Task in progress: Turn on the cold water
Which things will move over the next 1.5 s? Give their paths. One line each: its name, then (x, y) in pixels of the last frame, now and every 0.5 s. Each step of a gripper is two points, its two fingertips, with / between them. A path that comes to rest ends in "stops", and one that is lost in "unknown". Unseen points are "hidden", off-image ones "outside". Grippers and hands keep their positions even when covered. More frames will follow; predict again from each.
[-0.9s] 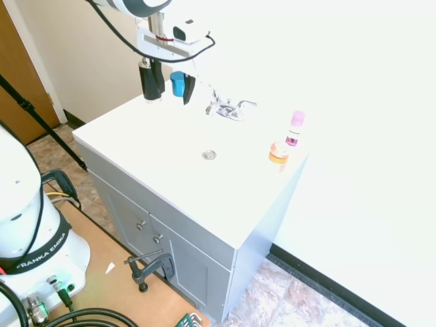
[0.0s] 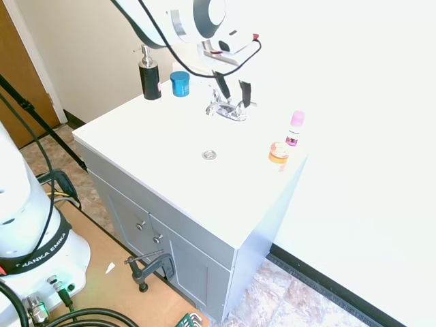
gripper: (250, 97)/(233, 89) (275, 95)/(260, 88) (272, 105)/(256, 98) (262, 103)/(244, 95)

